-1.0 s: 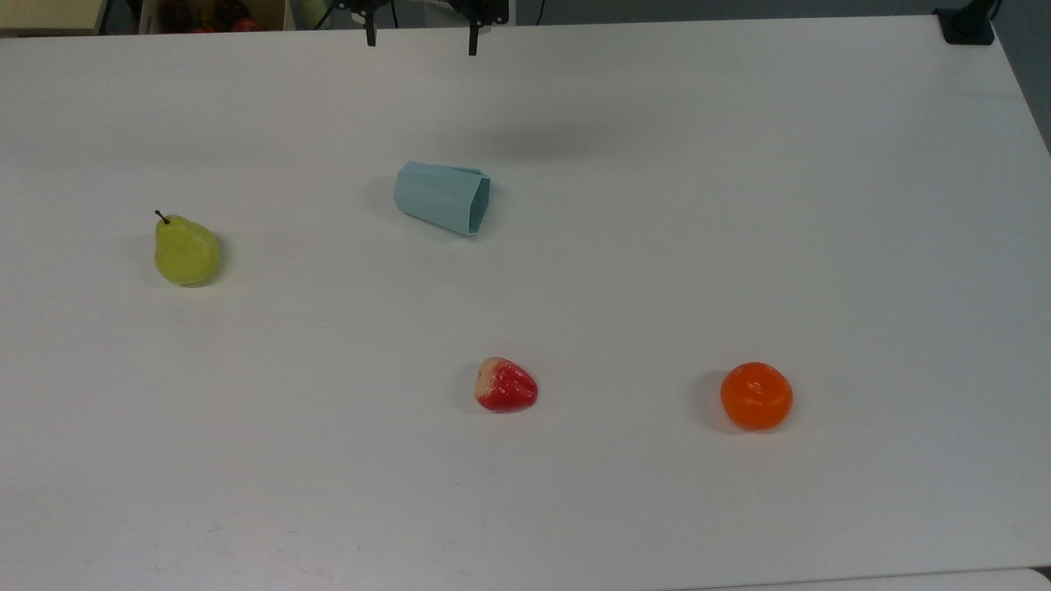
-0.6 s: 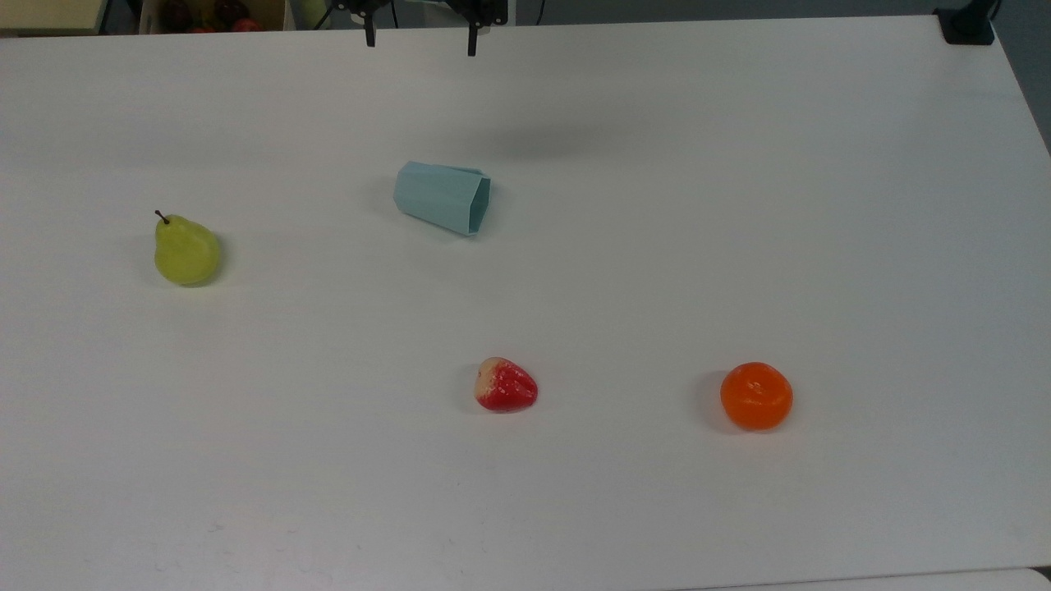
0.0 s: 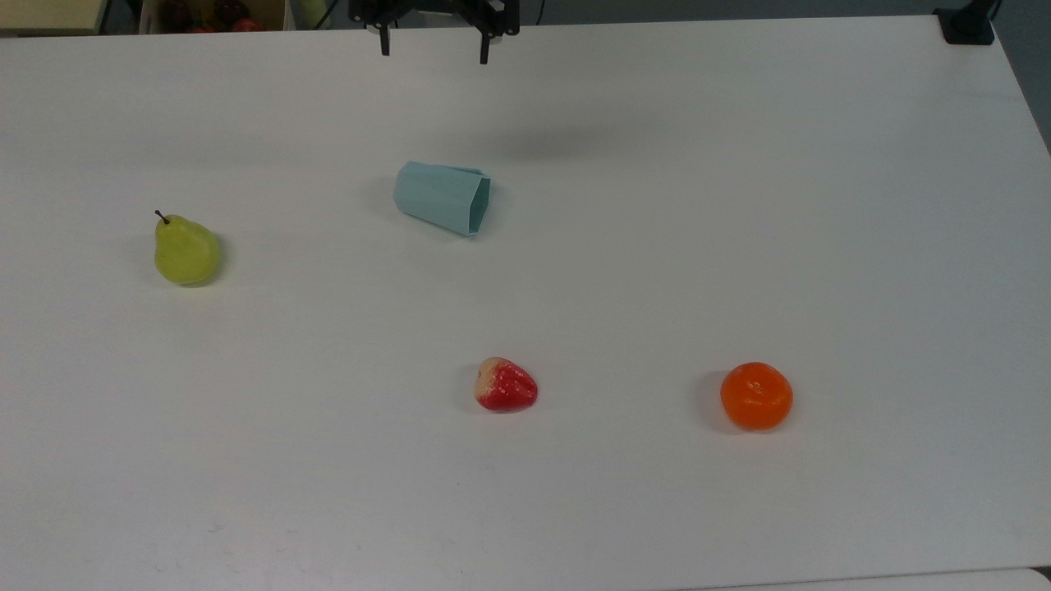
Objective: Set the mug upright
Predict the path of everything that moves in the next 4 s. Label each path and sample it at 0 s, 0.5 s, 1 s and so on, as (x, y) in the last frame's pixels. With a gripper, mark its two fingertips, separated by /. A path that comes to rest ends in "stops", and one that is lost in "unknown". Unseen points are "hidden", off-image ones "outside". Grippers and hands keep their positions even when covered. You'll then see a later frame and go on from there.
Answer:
teal mug: (443, 197) (443, 197) (443, 197) (442, 195) (433, 183) (442, 171) (471, 161) (517, 182) (539, 202)
gripper: (392, 49)/(479, 58) (435, 98)/(511, 118) (449, 144)/(511, 174) (437, 170)/(486, 202) (425, 164)/(444, 176) (418, 142)/(423, 145) (426, 129)/(428, 130) (502, 190)/(505, 190) (509, 203)/(512, 201)

